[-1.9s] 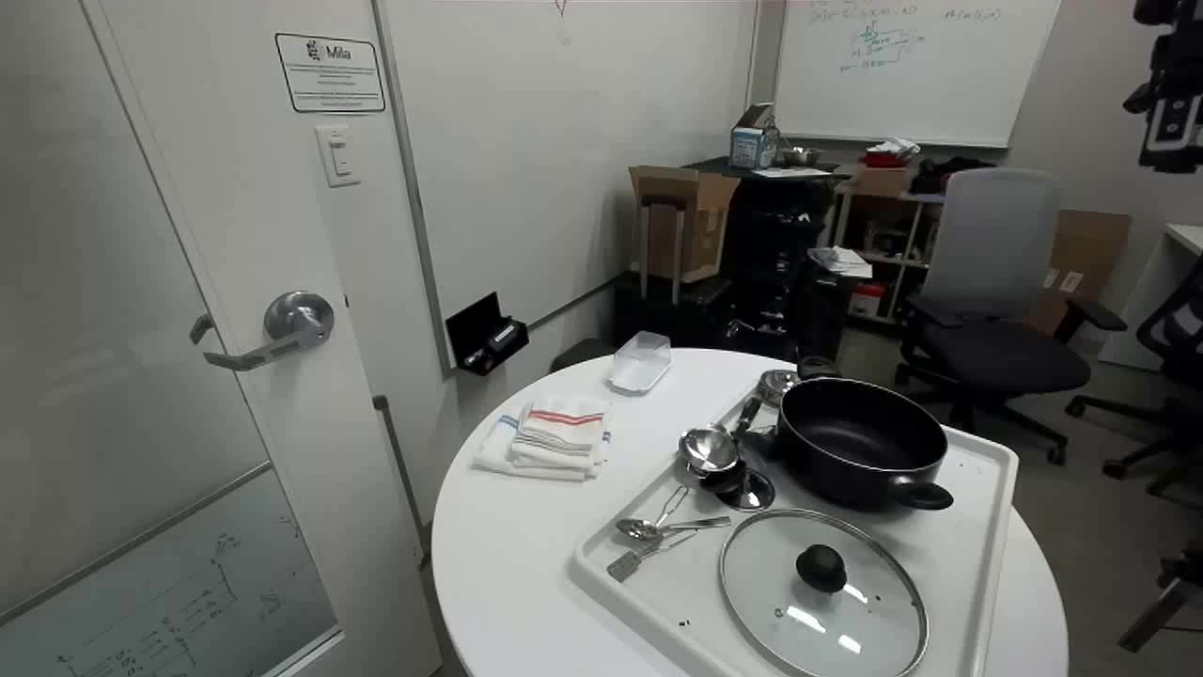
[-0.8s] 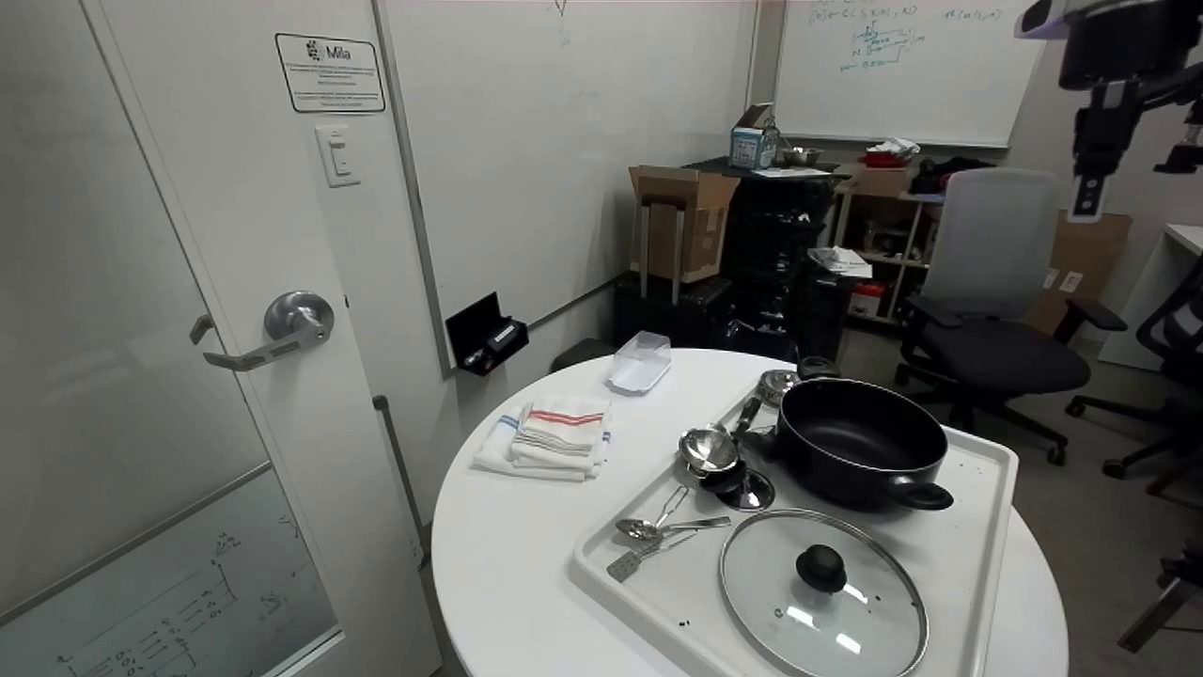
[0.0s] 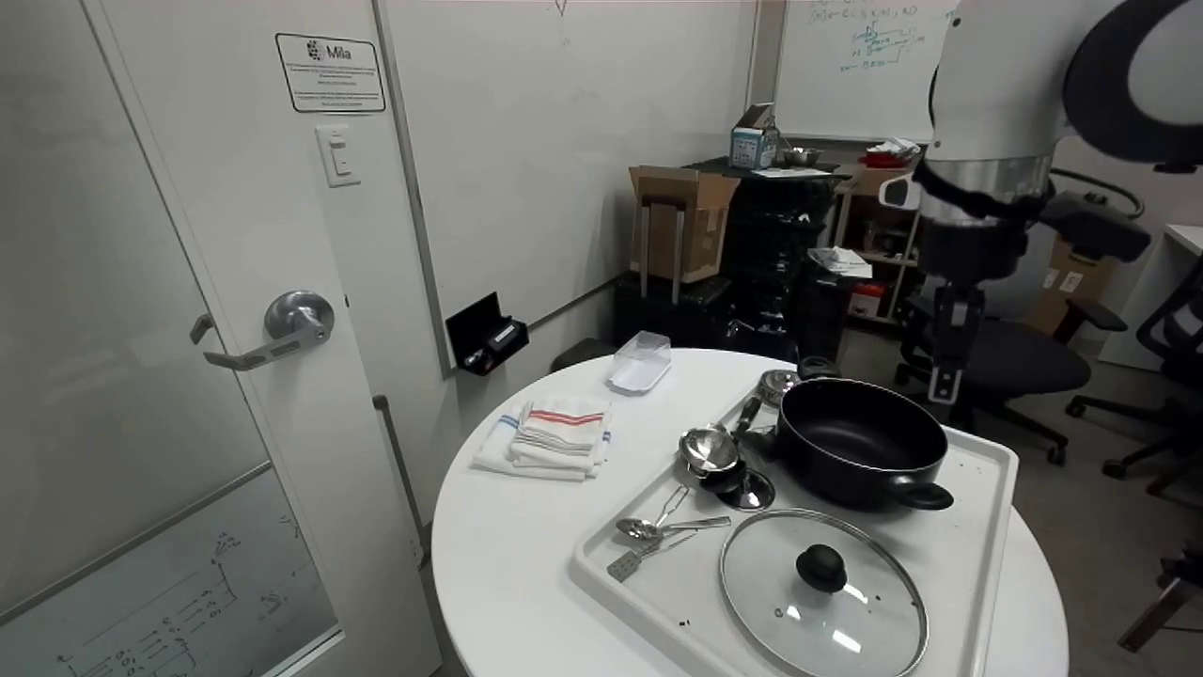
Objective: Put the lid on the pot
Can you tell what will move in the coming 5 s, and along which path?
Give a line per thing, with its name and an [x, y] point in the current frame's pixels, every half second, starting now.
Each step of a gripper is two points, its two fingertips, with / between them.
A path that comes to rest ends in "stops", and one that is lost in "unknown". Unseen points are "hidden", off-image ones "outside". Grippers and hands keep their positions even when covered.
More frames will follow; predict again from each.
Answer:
glass lid with black knob: [823, 592] [823, 592] [823, 592] [823, 592] [823, 592] [823, 592] [820, 592] [811, 589] [798, 554] [794, 501] [808, 451]
gripper: [942, 359]/[939, 396] [895, 431]/[891, 480] [855, 484]/[848, 537] [833, 513]/[826, 568] [826, 532]/[819, 588] [820, 546]/[815, 585] [817, 551]/[813, 580] [806, 544]/[801, 573] [797, 511]/[791, 539] [795, 455]/[785, 478] [815, 409]/[799, 427]

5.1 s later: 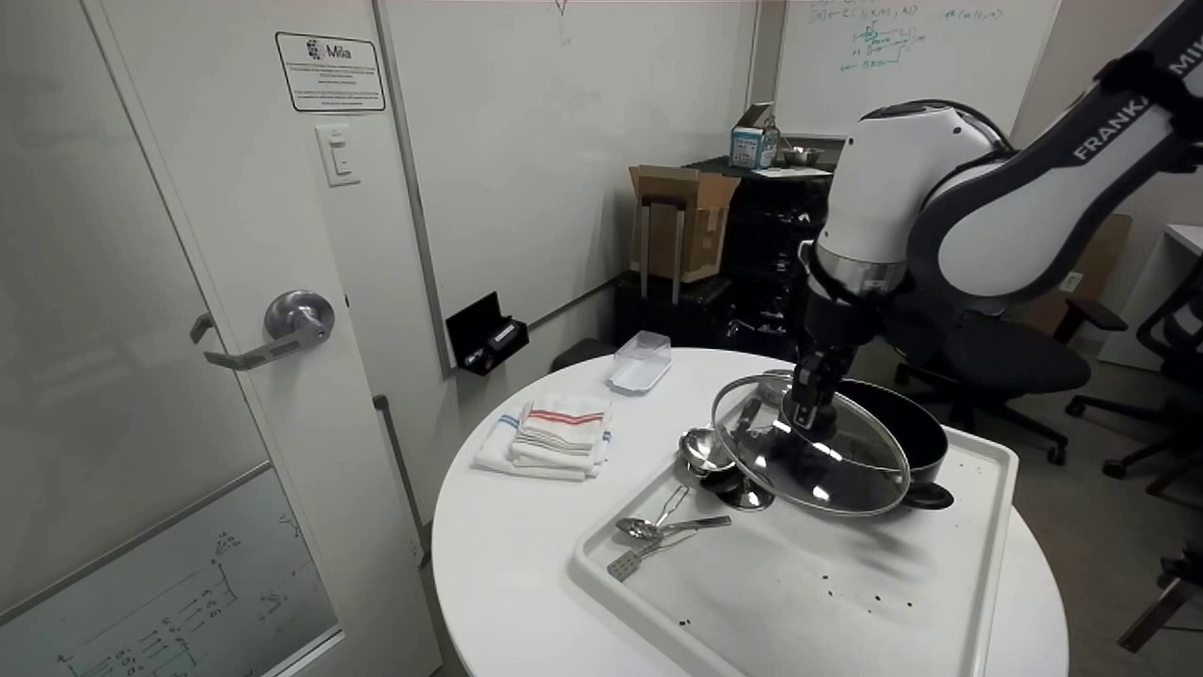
glass lid with black knob: [810, 444] [826, 414] [846, 389] [859, 392] [868, 399] [867, 403] [865, 406] [862, 409] [861, 415] stops
gripper: [817, 406]/[801, 423] [835, 380]/[816, 392] [856, 359]/[834, 368] [871, 363]/[847, 371] [879, 371]/[855, 379] [878, 377]/[853, 384] [876, 381]/[851, 387] [873, 384]/[848, 390] stops

